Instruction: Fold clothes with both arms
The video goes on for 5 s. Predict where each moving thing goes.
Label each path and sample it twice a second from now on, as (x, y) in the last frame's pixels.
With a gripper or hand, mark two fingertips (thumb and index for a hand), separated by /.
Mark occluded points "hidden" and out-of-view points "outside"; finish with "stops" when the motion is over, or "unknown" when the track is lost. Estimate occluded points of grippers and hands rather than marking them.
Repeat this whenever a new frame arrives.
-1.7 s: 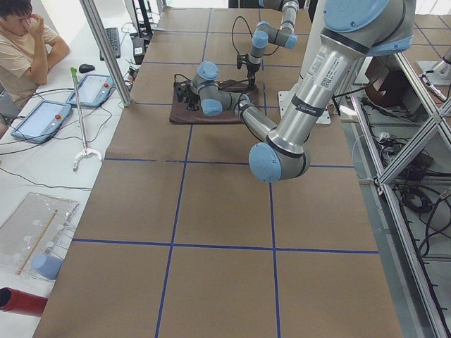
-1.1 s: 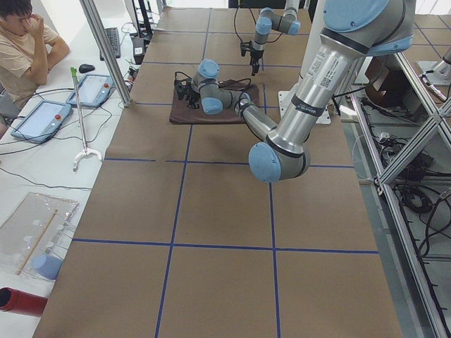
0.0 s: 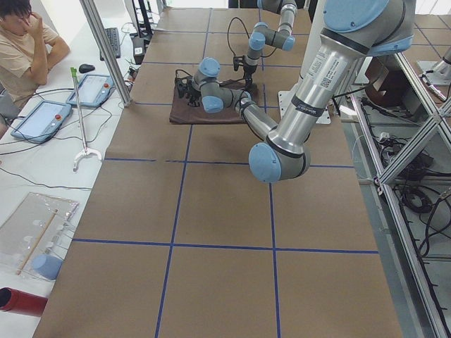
robot's right gripper: (247, 89)/(245, 78) (246, 84)/(244, 73) (245, 78)/(243, 67) (232, 84)/(231, 73) (217, 86)/(217, 75) (216, 81)/(215, 70) (222, 80)/(225, 71) (236, 87)/(242, 82) (241, 90)/(248, 84) (243, 89)/(250, 84) (246, 91)/(253, 85)

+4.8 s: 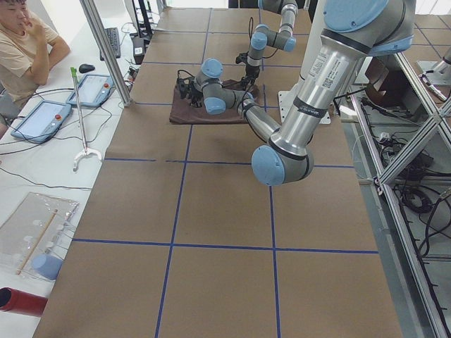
human hand: (24, 25)/(25, 16) (24, 26)/(25, 17) (23, 26)/(25, 17) (24, 26)/(26, 18) (25, 26)/(28, 19) (26, 25)/(29, 19) (25, 24)/(29, 18) (24, 24)/(29, 17) (26, 24)/(30, 16) (31, 25)/(34, 16) (35, 26)/(41, 17)
robot's left gripper: (191, 104)/(189, 99) (191, 104)/(189, 98) (191, 103)/(189, 98) (191, 103)/(189, 98) (191, 103)/(190, 98) (191, 104)/(189, 98) (191, 104)/(189, 98) (191, 103)/(190, 97) (191, 103)/(190, 97) (191, 103)/(190, 97) (208, 100)/(206, 94)
robot's right gripper: (244, 90)/(252, 84) (247, 91)/(254, 85) (248, 90)/(253, 86) (252, 87)/(252, 87) (252, 86)/(252, 86) (250, 88)/(254, 85) (252, 90)/(257, 85) (252, 90)/(258, 86) (254, 90)/(256, 88) stops

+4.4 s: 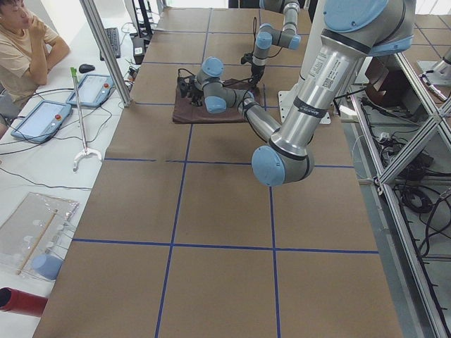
human hand: (30, 25)/(32, 15) (34, 25)/(39, 17) (38, 26)/(45, 18) (38, 26)/(44, 18) (32, 26)/(35, 17) (29, 25)/(30, 16) (28, 25)/(29, 17) (27, 25)/(28, 18) stops
robot's left gripper: (191, 103)/(190, 97) (200, 98)/(198, 92) (232, 111)/(229, 104) (254, 121)/(250, 114) (260, 121)/(256, 114) (262, 124)/(258, 118) (261, 119)/(260, 119) (262, 112)/(262, 112) (264, 104)/(264, 104) (249, 92)/(248, 92) (221, 93)/(221, 93)
robot's right gripper: (254, 88)/(254, 88) (254, 87)/(254, 87) (254, 87)/(255, 86) (255, 86)/(255, 86) (255, 86)/(255, 86) (255, 86)/(255, 86) (255, 86)/(255, 86) (255, 84)/(255, 84) (260, 75)/(260, 75) (250, 68)/(250, 68) (225, 67)/(225, 67)

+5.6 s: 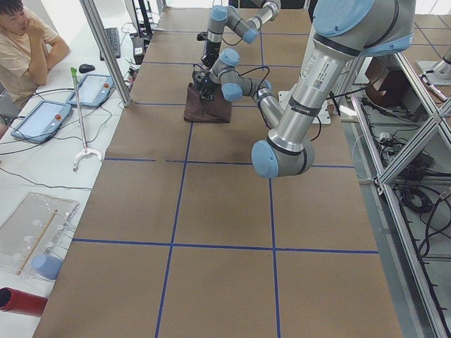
dark brown shirt: (208, 101) (203, 103) (198, 105) stops
robot's left gripper: (201, 99)/(200, 98) (171, 109)/(171, 109) (163, 115)/(161, 101) (164, 133)/(168, 118) (144, 175)/(157, 157) (169, 216)/(178, 193) (199, 240)/(206, 216) (200, 244)/(207, 219) (198, 236)/(205, 212) (207, 240)/(212, 215) (217, 242)/(221, 216)
robot's right gripper: (209, 72)/(209, 72) (183, 79)/(187, 77) (171, 68)/(181, 64) (179, 50)/(186, 46) (188, 23)/(192, 19) (202, 9)/(204, 5) (210, 9)/(212, 3) (214, 12)/(215, 6) (216, 13)/(216, 7) stops

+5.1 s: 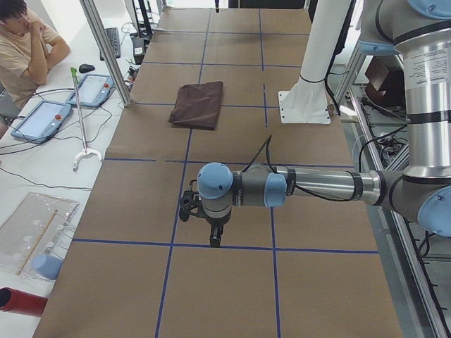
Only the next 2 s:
robot's left gripper: (217, 241)/(221, 215) (216, 235)/(220, 210) (214, 234)/(219, 208) (214, 233)/(219, 208) (211, 230)/(216, 205)

